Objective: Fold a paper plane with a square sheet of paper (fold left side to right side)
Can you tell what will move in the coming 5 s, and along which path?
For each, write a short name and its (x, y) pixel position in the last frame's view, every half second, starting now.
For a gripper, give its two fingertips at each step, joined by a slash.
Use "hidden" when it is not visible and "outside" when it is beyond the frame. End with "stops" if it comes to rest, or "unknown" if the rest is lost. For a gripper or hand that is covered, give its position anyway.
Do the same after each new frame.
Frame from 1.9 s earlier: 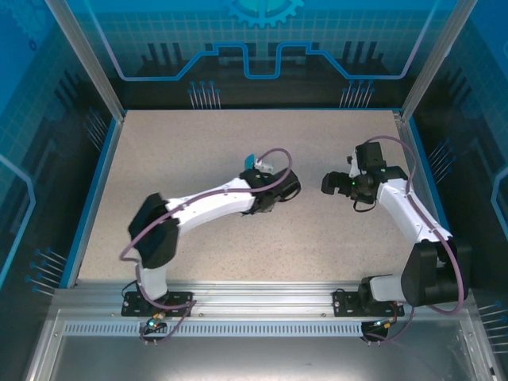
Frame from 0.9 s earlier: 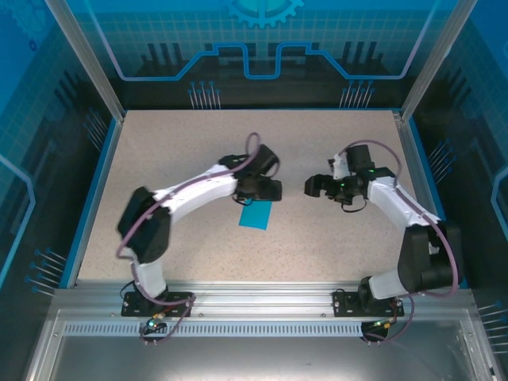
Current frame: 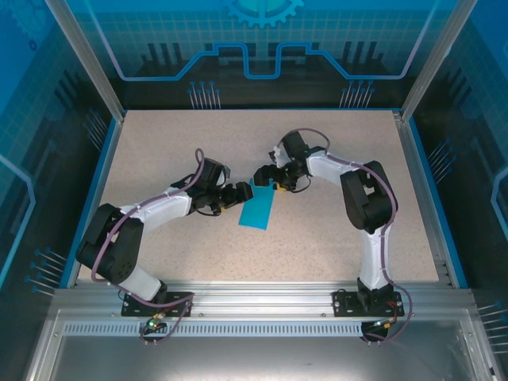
robot's left gripper: (231, 204)/(250, 196) (237, 207)/(253, 199) (244, 209)/(257, 202) (246, 207)/(255, 203) (245, 205)/(253, 201) (246, 205)/(249, 203) (247, 206)/(248, 205) (249, 207)/(249, 207) (249, 207)/(249, 207) (248, 208)/(249, 207) (239, 191)/(247, 186)
robot's right gripper: (255, 185)/(273, 188) (257, 187)/(274, 188) (257, 187)/(274, 188) (257, 187)/(274, 188) (257, 187)/(274, 188) (257, 187)/(274, 188) (261, 188)/(279, 187) (261, 233)/(275, 217) (249, 232)/(259, 213) (250, 219)/(251, 216) (251, 218)/(251, 218)

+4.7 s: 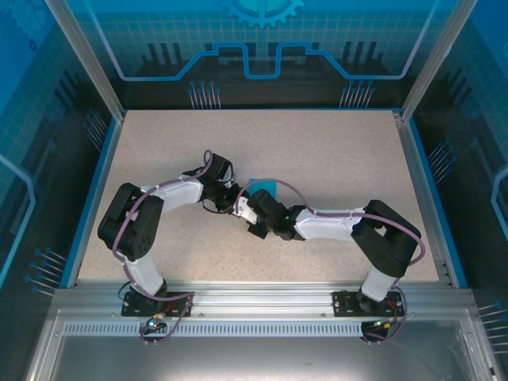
robot's left gripper: (243, 208)/(249, 204) (250, 181)/(256, 178) (264, 193)/(270, 190) (264, 194)/(269, 191) (263, 194)/(269, 191) (263, 194)/(269, 191) (265, 187)/(272, 184) stops
robot's right gripper: (251, 217)/(251, 217) (252, 219)/(252, 219) (252, 219)/(252, 219) (254, 220)/(254, 220) (265, 210)/(266, 210) (268, 210)/(268, 209) (266, 211)/(266, 211) (267, 214)/(267, 214) (268, 207)/(268, 207) (272, 209)/(272, 209) (273, 208)/(273, 208)

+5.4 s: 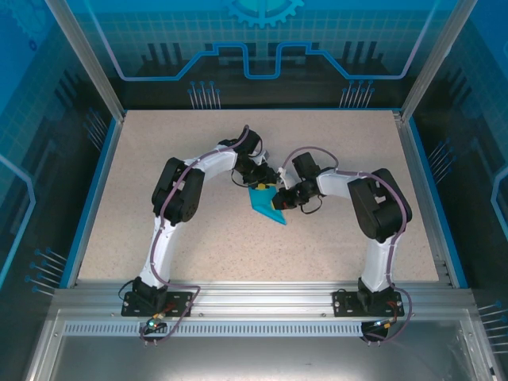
robot's left gripper: (268, 188)/(275, 186) (268, 188)/(275, 186) (267, 188)/(275, 186) (267, 188)/(275, 186) (267, 188)/(275, 186) (267, 188)/(275, 186) (262, 185)/(271, 182) (261, 199)/(266, 197) (264, 206)/(269, 203) stops
robot's right gripper: (273, 207)/(273, 207) (273, 208)/(273, 208) (273, 208)/(273, 208) (274, 209)/(274, 209) (274, 208)/(274, 208) (274, 209)/(274, 209) (274, 209)/(274, 209) (274, 209)/(274, 209) (274, 209)/(274, 209) (274, 209)/(274, 209) (276, 200)/(283, 200)

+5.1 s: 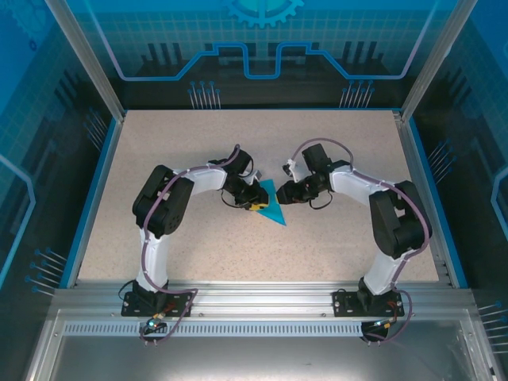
robot's left gripper: (262, 209)/(267, 207) (262, 209)/(267, 207) (262, 209)/(267, 207) (262, 209)/(267, 207) (263, 209)/(268, 207) (263, 209)/(268, 207) (262, 208)/(268, 206) (268, 214)/(273, 212) (271, 220)/(275, 218) (271, 219)/(274, 218) (260, 213)/(263, 212)
robot's right gripper: (277, 201)/(283, 201) (268, 221)/(273, 221) (271, 223)/(276, 223) (274, 225)/(279, 225) (285, 230)/(289, 231) (277, 221)/(278, 221) (280, 224)/(280, 224) stops

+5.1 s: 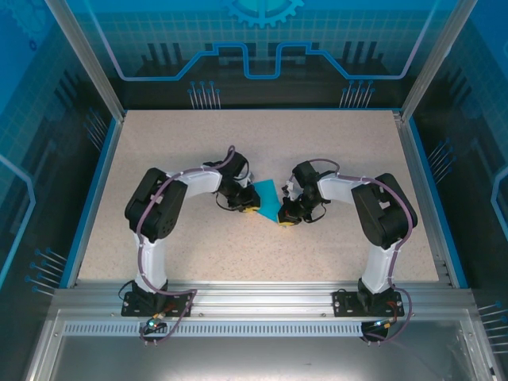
robot's left gripper: (254, 209)/(258, 208) (240, 200)/(244, 198) (262, 209)/(267, 208) (262, 211)/(267, 210) (262, 211)/(266, 210) (262, 211)/(266, 210) (262, 211)/(266, 210) (262, 211)/(266, 210) (262, 211)/(266, 210) (255, 203)/(267, 201) (240, 205)/(255, 199)
robot's right gripper: (280, 224)/(280, 224) (280, 224)/(280, 224) (280, 224)/(280, 224) (283, 223)/(283, 223) (272, 216)/(272, 216) (278, 220)/(278, 220) (292, 227)/(292, 227) (279, 221)/(279, 221) (287, 226)/(287, 226) (287, 208)/(296, 209) (275, 203)/(282, 203)

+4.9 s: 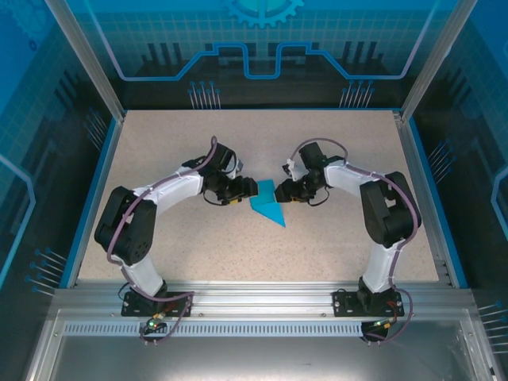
robot's left gripper: (241, 200)/(256, 195) (244, 205)/(259, 199) (252, 206)/(266, 200) (252, 207)/(266, 201) (261, 201)/(267, 199) (262, 201)/(266, 200) (262, 200)/(266, 199) (261, 201)/(265, 199) (253, 200)/(263, 196) (244, 194)/(259, 186) (247, 200)/(256, 196)
robot's right gripper: (276, 201)/(285, 201) (277, 204)/(278, 204) (278, 204)/(279, 204) (280, 203)/(281, 203) (279, 203)/(283, 203) (274, 211)/(283, 205) (270, 220)/(278, 213) (272, 218)/(278, 212) (274, 214)/(277, 212) stops

